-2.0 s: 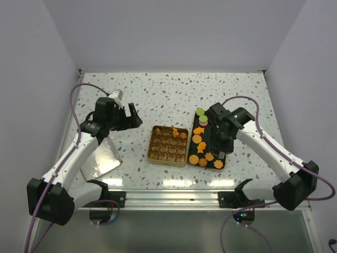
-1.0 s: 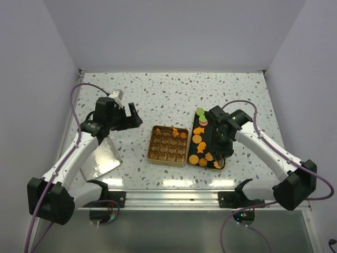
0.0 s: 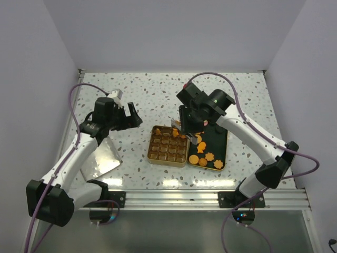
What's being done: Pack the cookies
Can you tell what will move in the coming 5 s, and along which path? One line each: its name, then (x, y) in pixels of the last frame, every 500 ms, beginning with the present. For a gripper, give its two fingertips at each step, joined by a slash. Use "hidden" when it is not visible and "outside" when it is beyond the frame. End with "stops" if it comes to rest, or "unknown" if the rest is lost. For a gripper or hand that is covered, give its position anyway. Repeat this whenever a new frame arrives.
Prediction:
metal tongs: (184, 131) (177, 133) (172, 134) (172, 133) (177, 134) (207, 147) (212, 156) (216, 163) (211, 155) (199, 144) (192, 142)
orange flower cookie: (177, 127) (170, 128) (165, 129) (166, 132) stops
orange flower cookie: (210, 157) (210, 157) (210, 157) (210, 157) (210, 157) (210, 157) hidden hidden (203, 146) (190, 139) (182, 139)
robot's right gripper: (183, 133)/(190, 132) (170, 136)/(177, 135) (170, 136)/(177, 135) (169, 136)/(178, 134) (172, 132)/(181, 131) (206, 152)/(216, 152) (210, 161)/(220, 161) (212, 164)/(221, 165) (209, 156)/(216, 156) (197, 143)/(203, 143) (188, 142)/(194, 142)

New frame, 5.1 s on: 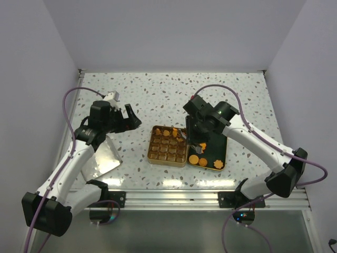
metal tongs: (190, 142) (191, 143) (191, 143) (201, 146) (211, 152) (217, 159) (217, 165) (216, 172) (214, 171) (207, 153) (196, 141)
orange swirl cookie: (203, 162) (203, 162) (203, 162) (203, 162) (203, 162) (203, 162) (203, 162) (203, 162) (203, 160) (199, 150) (187, 138)
round orange cookie: (194, 159) (194, 159) (194, 159) (194, 159) (194, 159) (194, 159) (194, 159) (194, 159) (194, 159) (193, 154) (194, 150)
robot's right gripper: (188, 143)/(194, 143) (188, 145)/(196, 145) (188, 145)/(197, 145) (192, 145)/(202, 144) (212, 153)/(222, 154) (214, 159)/(224, 161) (213, 164)/(222, 165) (212, 171)/(221, 172) (211, 173)/(218, 173) (205, 147)/(211, 148) (193, 139)/(199, 139)

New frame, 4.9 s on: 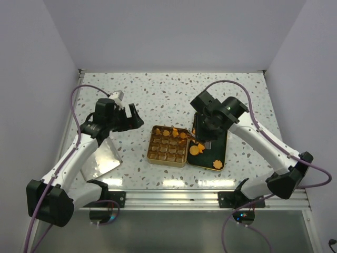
metal tongs: (199, 140) (186, 142) (184, 142) (182, 137) (187, 140) (192, 144) (188, 143) (186, 138) (214, 117) (216, 112) (214, 109)
orange swirl cookie: (191, 137) (178, 141) (175, 141) (175, 142) stops
robot's right gripper: (197, 141)/(204, 141) (185, 144)/(191, 143) (183, 145)/(189, 144) (179, 142)/(188, 141) (185, 134)/(190, 133) (190, 147)/(194, 147) (188, 148)/(192, 148) (184, 141)/(188, 140) (210, 122)/(214, 123) (212, 118)/(215, 119) (211, 116)/(214, 117)

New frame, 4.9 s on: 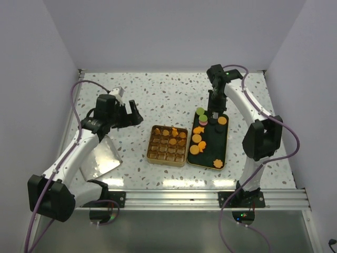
metal tongs: (215, 110) (209, 106) (212, 104) (223, 120) (228, 138) (228, 140) (226, 140) (226, 143) (223, 140) (210, 129) (182, 129)
dark green tray: (208, 140) (210, 125) (210, 119) stops
orange flower cookie: (218, 163) (221, 145) (222, 139) (222, 139) (222, 139) (222, 139) (222, 139) (221, 138) (219, 137) (203, 124) (173, 124)
orange fish cookie: (202, 147) (204, 131) (204, 125) stops
round orange cookie: (194, 150) (197, 134) (198, 129) stops
round orange cookie: (196, 139) (198, 124) (199, 119) stops
orange fish cookie: (199, 130) (199, 116) (200, 111) (200, 111) (200, 111) (200, 111) (200, 111) (200, 111) (200, 111) (200, 111) hidden
robot's right gripper: (211, 117)/(215, 117) (207, 111)/(211, 111) (209, 104)/(212, 104) (221, 120)/(227, 122) (225, 140)/(233, 142) (224, 142)/(233, 144) (223, 143)/(233, 145) (222, 145)/(231, 147) (222, 146)/(229, 147) (213, 130)/(220, 131) (174, 134)/(180, 135)

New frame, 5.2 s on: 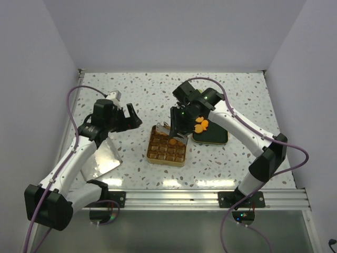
metal tongs: (172, 133) (173, 137) (175, 138) (175, 138) (184, 126) (200, 110) (210, 123) (210, 124) (210, 124) (204, 108) (175, 119)
orange flower cookie: (163, 129) (164, 134) (165, 138) stops
orange fish cookie: (204, 125) (204, 125) (204, 125) (204, 125) (204, 125) (204, 125) (204, 125) (205, 125) (205, 123) (197, 111) (158, 122)
robot's left gripper: (125, 125)/(141, 121) (124, 124)/(140, 121) (124, 124)/(140, 121) (124, 124)/(140, 121) (124, 124)/(140, 121) (124, 120)/(141, 118) (125, 120)/(142, 117) (125, 118)/(142, 115) (126, 118)/(143, 115) (126, 117)/(142, 115) (124, 115)/(141, 113)
robot's right gripper: (171, 136)/(177, 136) (173, 141)/(179, 141) (173, 142)/(181, 142) (173, 143)/(181, 143) (174, 128)/(183, 129) (199, 110)/(207, 112) (206, 125)/(215, 127) (206, 126)/(214, 127) (207, 128)/(213, 129) (205, 107)/(211, 108) (169, 127)/(173, 128)

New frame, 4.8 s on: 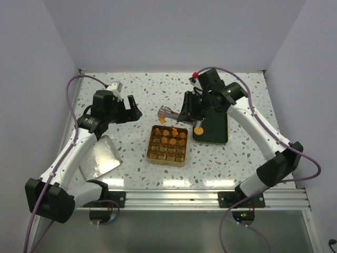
metal tongs: (179, 116) (167, 125) (169, 132) (172, 135) (174, 135) (175, 135) (176, 132) (178, 134) (180, 141) (179, 138) (177, 138)
orange fish cookie: (162, 119) (148, 127) (152, 135) (155, 136) (156, 135) (156, 134) stops
robot's right gripper: (179, 120)/(183, 121) (167, 129)/(171, 130) (169, 136)/(174, 136) (173, 139)/(177, 139) (174, 139)/(181, 139) (176, 138)/(181, 138) (175, 136)/(178, 136) (177, 138)/(179, 138) (179, 145)/(182, 145) (178, 141)/(180, 141) (176, 141)/(179, 141)

